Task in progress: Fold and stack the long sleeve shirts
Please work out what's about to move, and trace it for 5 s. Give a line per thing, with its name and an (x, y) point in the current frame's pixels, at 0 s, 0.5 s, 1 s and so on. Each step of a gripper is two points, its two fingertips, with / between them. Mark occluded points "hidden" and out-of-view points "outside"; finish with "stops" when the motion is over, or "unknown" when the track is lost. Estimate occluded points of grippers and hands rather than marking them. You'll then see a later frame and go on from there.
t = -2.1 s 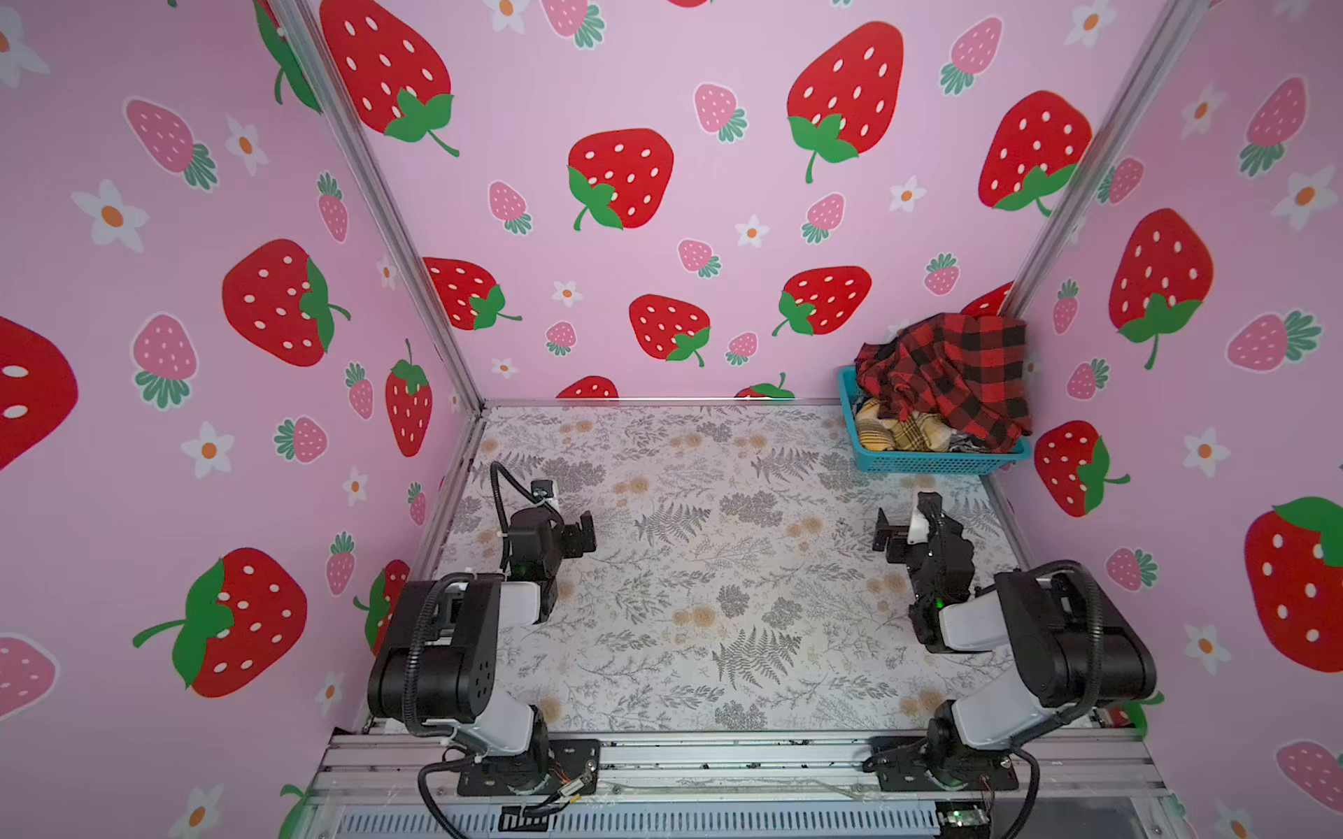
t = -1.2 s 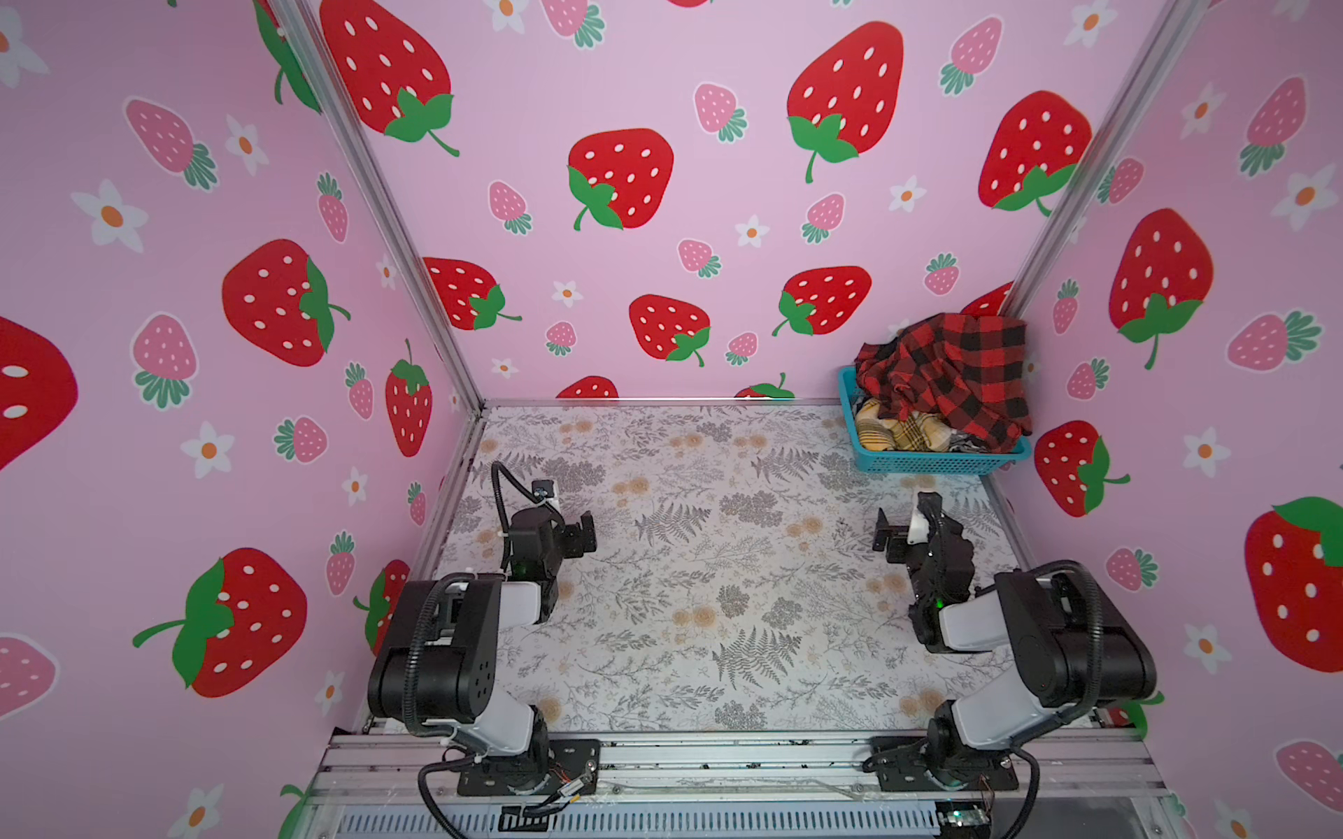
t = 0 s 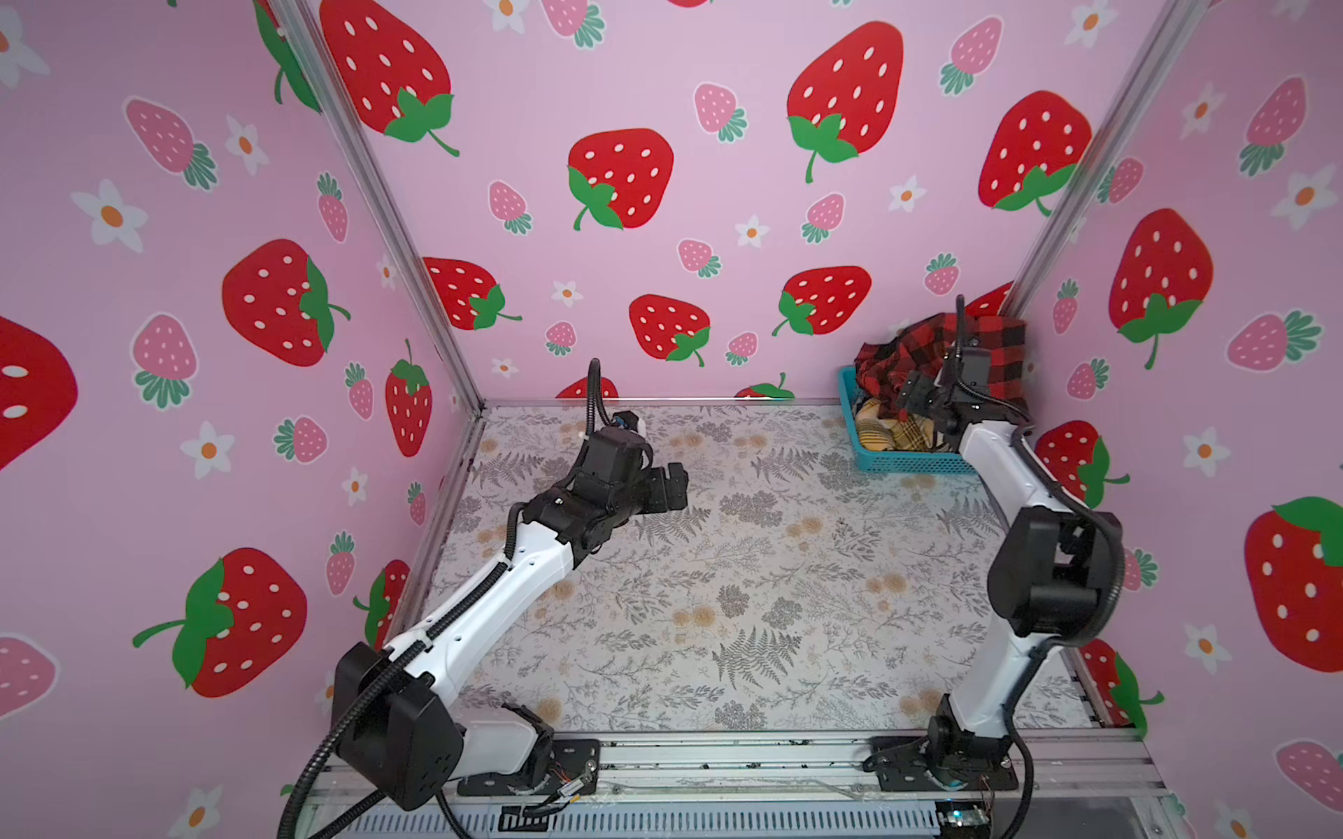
red and black plaid shirt: (953, 375) (953, 375) (949, 373) (830, 424) (812, 477) (808, 491) (808, 491) (808, 491) (793, 491) (701, 479) (690, 497)
robot's left gripper: (634, 480)/(685, 476) (641, 490)/(685, 486) (641, 488)/(681, 481) (623, 502)/(667, 492) (623, 533)/(667, 521) (655, 522)/(689, 507) (592, 524)/(620, 503) (599, 537)/(627, 516) (601, 538)/(627, 518) (587, 534)/(613, 510) (563, 521)/(590, 493)
robot's right gripper: (911, 383)/(950, 400) (894, 394)/(909, 399) (892, 332)/(893, 332) (838, 327)/(839, 327) (821, 475)/(845, 479) (799, 499)/(833, 498) (706, 489)/(732, 485) (722, 503)/(741, 501) (729, 505)/(730, 504) (637, 439)/(638, 439) (722, 395)/(722, 395)

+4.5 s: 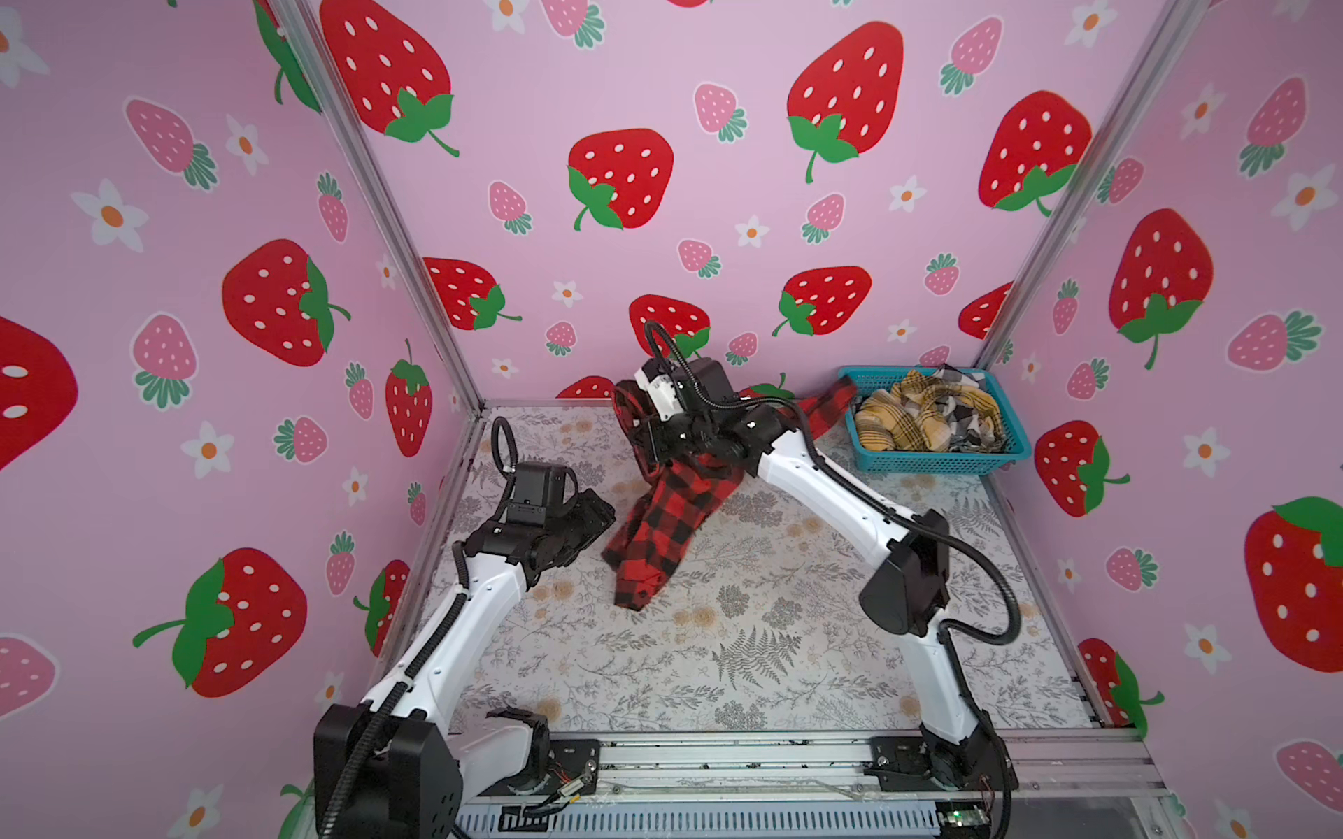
red and black plaid shirt: (695, 478) (690, 499) (685, 519) (680, 539) (675, 540) (674, 541) (676, 540) (675, 537) (673, 532) stops
robot's left gripper: (585, 533)/(612, 508) (564, 522)/(592, 495) (577, 580)/(610, 550) (581, 605)/(621, 572) (583, 649)/(627, 624) (559, 637)/(605, 622) (581, 612)/(581, 612) (582, 511)/(582, 511) (594, 395)/(632, 386) (520, 621)/(561, 585) (543, 602)/(569, 564)
robot's right gripper: (631, 430)/(631, 430) (734, 409)/(734, 409) (801, 528)/(825, 542) (799, 560)/(827, 572) (799, 573)/(807, 577) (810, 564)/(813, 565) (812, 560)/(815, 562) (814, 541)/(816, 542) (817, 504)/(840, 516) (808, 555)/(838, 565) (793, 574)/(819, 582)

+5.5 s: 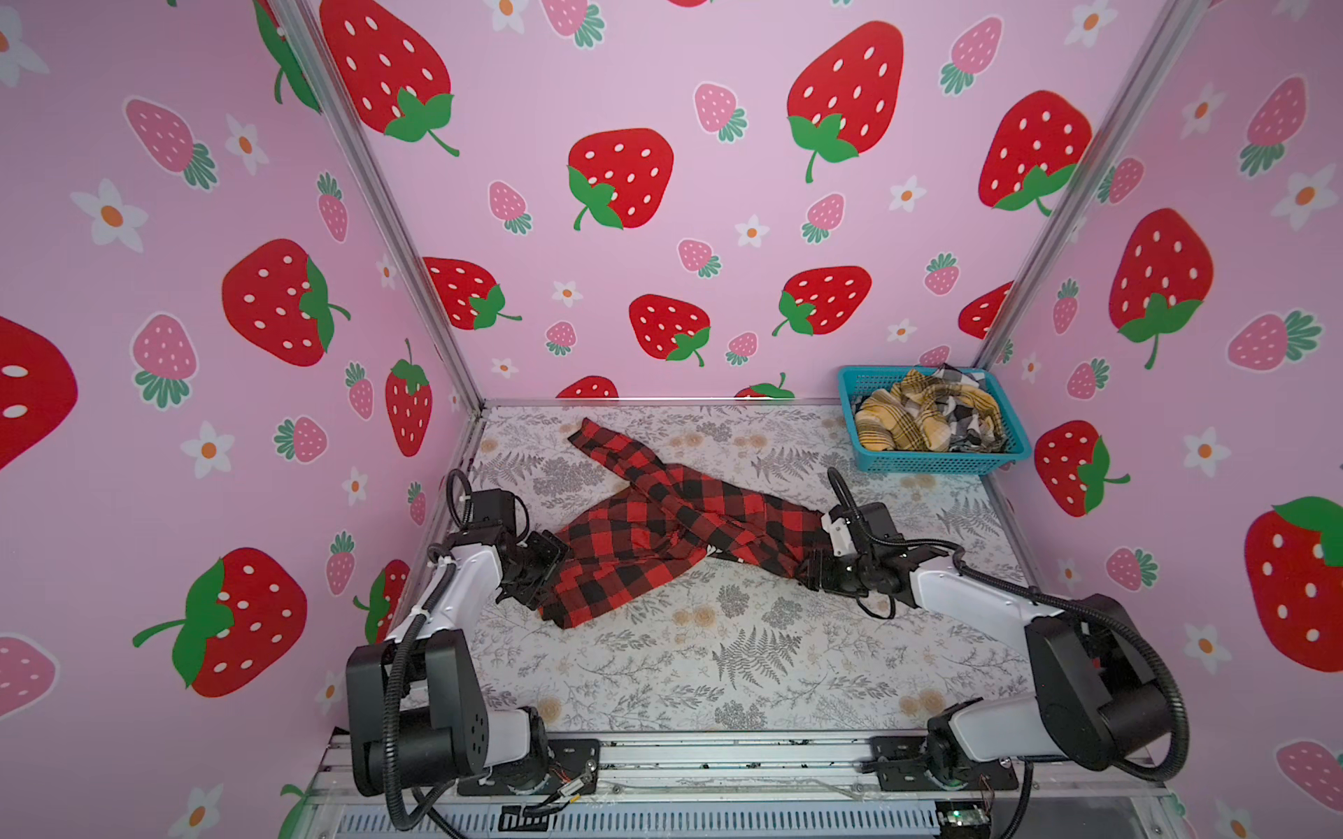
red and black plaid shirt: (669, 526) (669, 528) (669, 529) (669, 529) (669, 526) (685, 451) (696, 402) (692, 460) (688, 518) stops
robot's left gripper: (550, 588)/(571, 555) (551, 579)/(563, 560) (546, 596)/(560, 578) (560, 582)/(562, 579) (555, 566)/(555, 566) (452, 336)/(452, 336) (500, 482)/(500, 482) (544, 618)/(544, 618) (535, 593)/(535, 593) stops
robot's right gripper: (795, 572)/(817, 579) (795, 569)/(817, 576) (796, 568)/(817, 575) (794, 565)/(822, 575) (798, 569)/(809, 574) (860, 316)/(860, 317) (851, 453)/(852, 454) (838, 532)/(867, 542) (769, 511)/(790, 515) (753, 527)/(775, 528) (773, 550)/(773, 550)

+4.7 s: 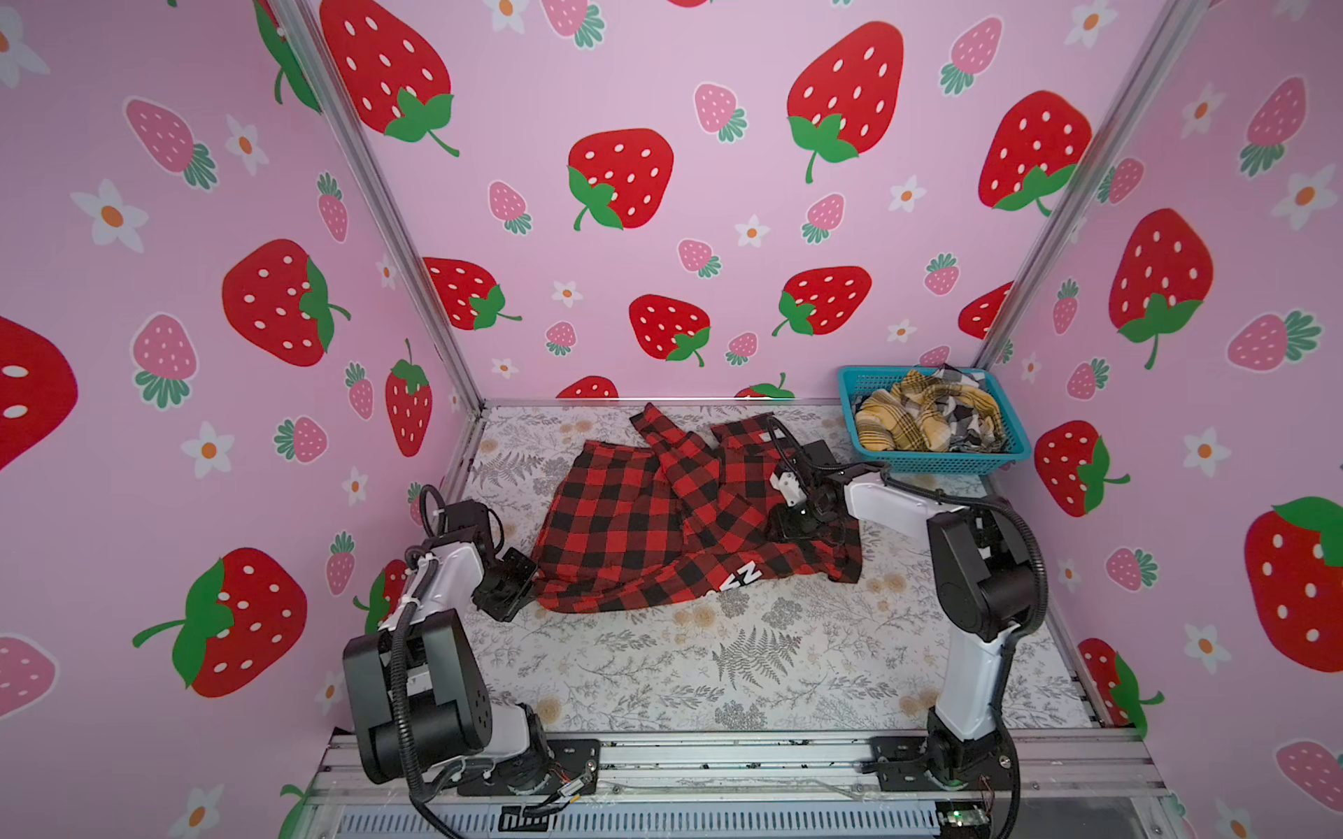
red and black plaid shirt: (688, 518) (687, 520) (686, 521) (686, 522) (689, 485) (697, 407) (701, 485) (699, 544) stops
robot's left gripper: (535, 594)/(535, 594) (534, 598)/(534, 598) (533, 600)/(533, 600) (533, 600)/(533, 600) (521, 564)/(521, 564) (439, 309)/(439, 309) (529, 585)/(529, 584) (549, 642)/(549, 642) (541, 636)/(541, 636) (544, 607)/(544, 607) (547, 611)/(547, 611)
robot's right gripper: (765, 536)/(783, 536) (770, 560)/(774, 560) (759, 521)/(781, 522) (768, 549)/(783, 553) (770, 487)/(770, 487) (811, 271)/(811, 271) (834, 513)/(834, 513) (847, 578)/(847, 578) (848, 566)/(865, 573) (802, 530)/(829, 534) (758, 520)/(776, 518)

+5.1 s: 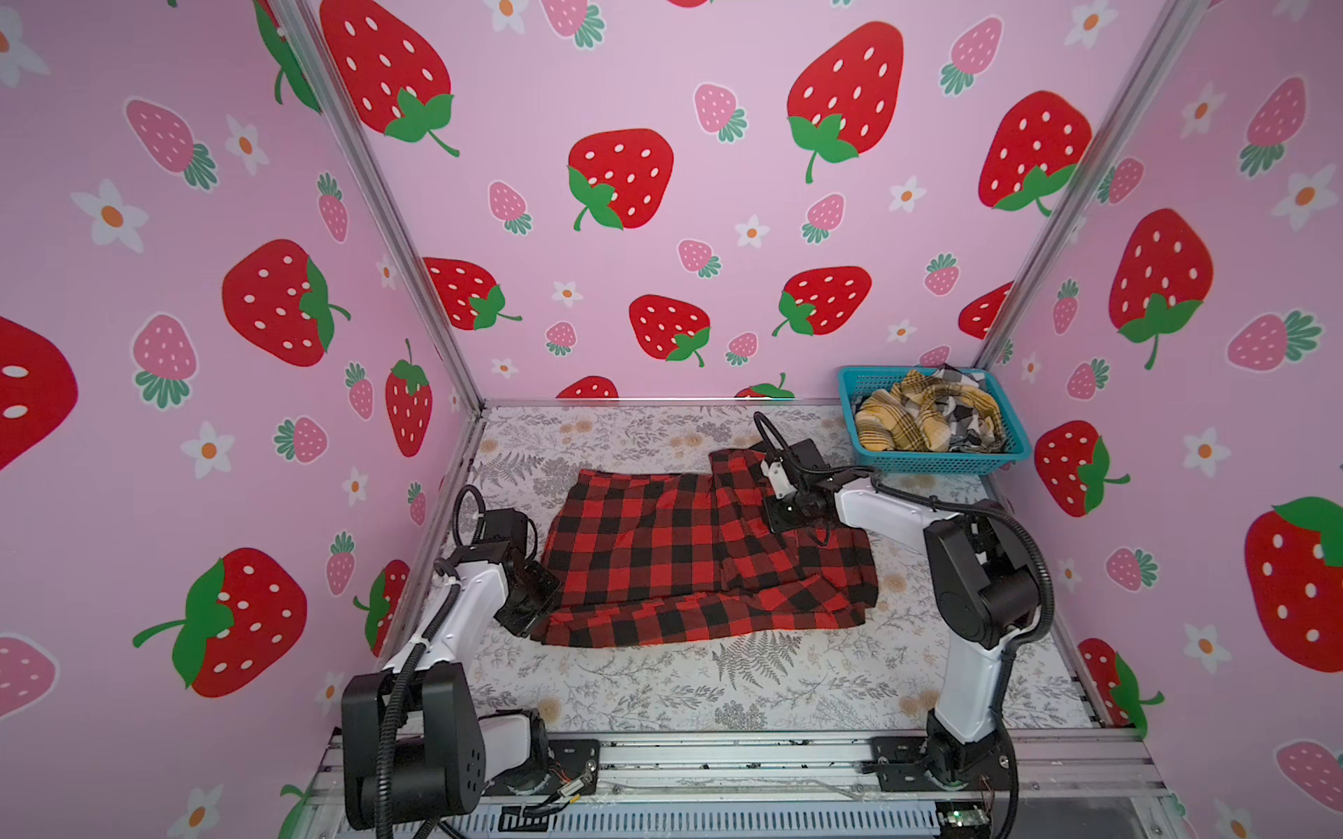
robot's left gripper: (547, 611)/(547, 611) (554, 557)/(554, 557) (545, 572)/(567, 554) (576, 585)/(576, 585) (585, 565)/(590, 561) (684, 519)/(709, 517) (772, 541)/(801, 555) (761, 546)/(784, 560) (763, 552)/(787, 567) (771, 559)/(776, 563) (724, 470)/(725, 470)
robot's right gripper: (762, 517)/(771, 516) (780, 455)/(780, 455) (791, 461)/(791, 461) (785, 452)/(785, 452) (732, 581)/(762, 571) (812, 523)/(828, 529) (846, 571)/(855, 576) (848, 565)/(856, 570) (850, 565)/(858, 570) (851, 565)/(860, 571) (831, 546)/(856, 564)

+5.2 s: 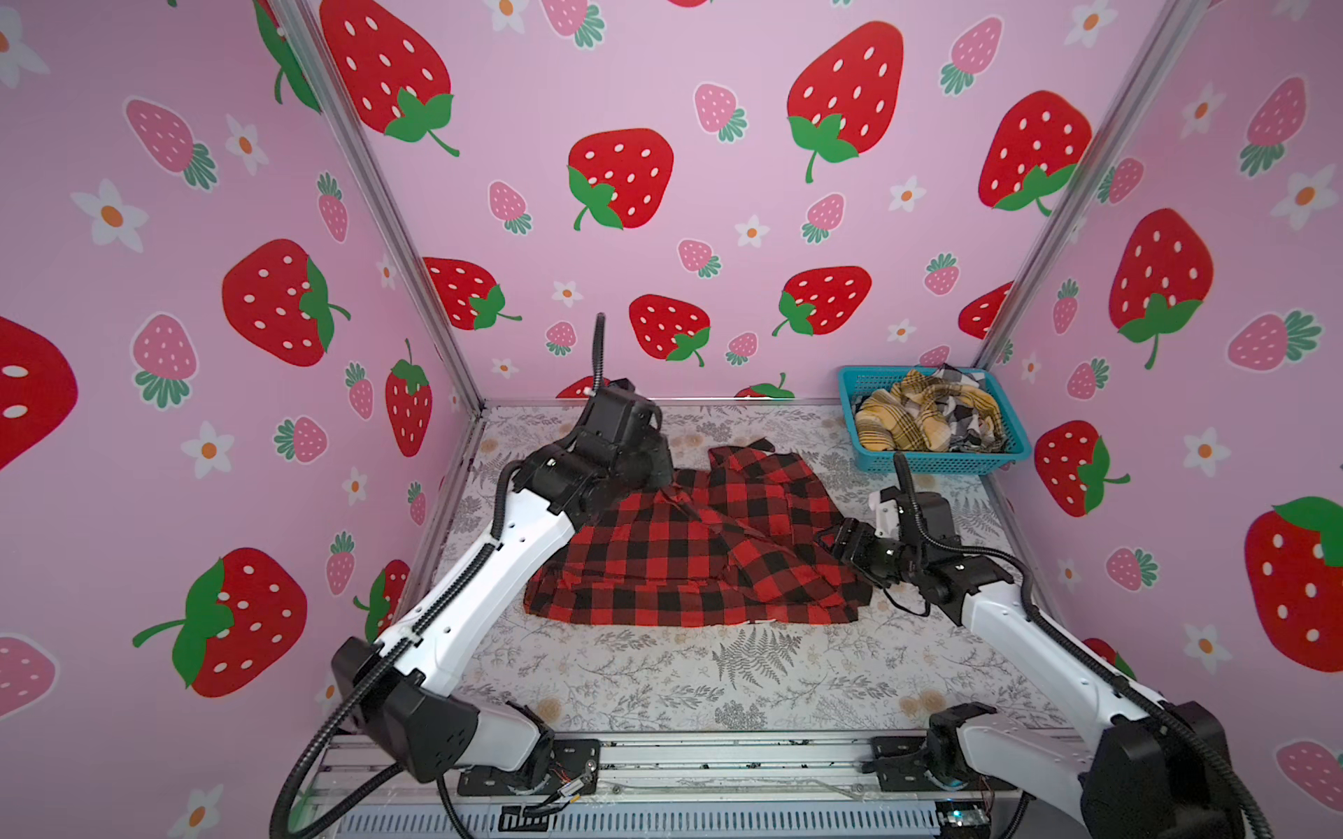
red and black plaid shirt: (699, 541) (697, 541) (697, 541) (694, 541) (690, 540) (687, 539) (686, 539) (685, 547) (682, 560) stops
robot's left gripper: (658, 459)/(659, 459) (631, 504)/(632, 503) (604, 513)/(605, 512) (577, 546)/(578, 545) (565, 570)/(565, 570) (545, 595)/(556, 577) (531, 554)/(538, 547) (559, 600)/(559, 600) (532, 594)/(542, 582) (531, 492)/(562, 472) (564, 472)/(583, 463)
robot's right gripper: (815, 536)/(838, 557) (802, 554)/(820, 581) (804, 587)/(821, 608) (812, 592)/(813, 593) (806, 603)/(806, 603) (793, 590)/(811, 608) (798, 569)/(816, 578) (776, 600)/(786, 602) (775, 545)/(800, 551) (777, 460)/(806, 465) (777, 470)/(804, 474)

